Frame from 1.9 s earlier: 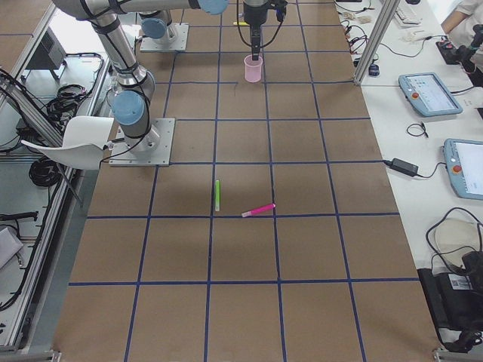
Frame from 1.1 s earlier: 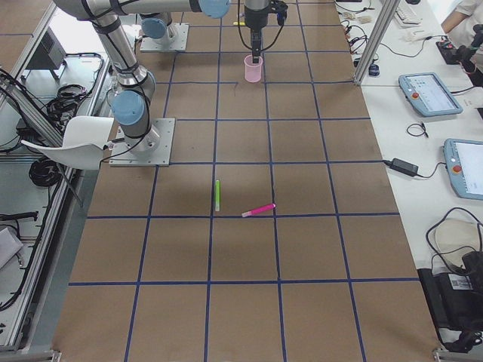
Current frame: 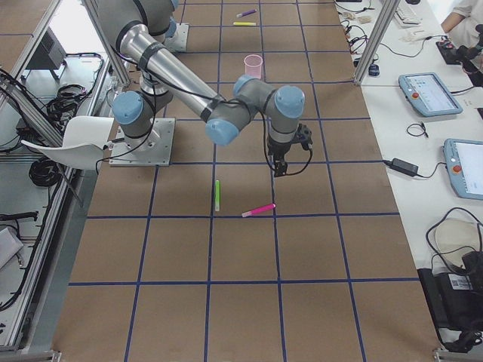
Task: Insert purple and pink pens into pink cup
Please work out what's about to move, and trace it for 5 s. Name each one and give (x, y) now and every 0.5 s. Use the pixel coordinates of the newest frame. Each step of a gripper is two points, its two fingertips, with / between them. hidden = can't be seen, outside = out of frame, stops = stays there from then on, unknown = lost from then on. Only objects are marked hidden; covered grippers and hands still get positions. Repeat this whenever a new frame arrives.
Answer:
pink pen: (258, 210) (258, 210) (258, 210) (258, 211) (259, 212) (269, 195) (273, 143) (271, 85) (268, 64) (265, 45) (262, 54)
right gripper: (278, 177)/(281, 171) (280, 197)/(281, 190) (282, 215)/(280, 207) (279, 214)/(277, 207) (276, 213)/(274, 208) (285, 193)/(283, 189) (288, 139)/(286, 136) (283, 79)/(281, 76) (279, 58)/(277, 55) (275, 38)/(273, 36) (272, 47)/(270, 44)

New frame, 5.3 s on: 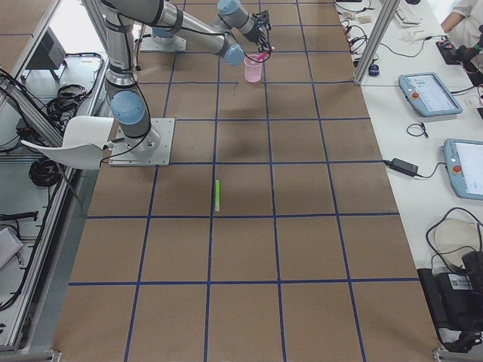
purple pen: hidden hidden hidden hidden hidden (259, 56) (257, 58) (256, 62) (255, 66) stops
right gripper: (270, 51)/(269, 49) (269, 57)/(267, 51) (284, 61)/(282, 56) (287, 65)/(287, 60) (280, 68)/(281, 63) (273, 71)/(275, 65) stops

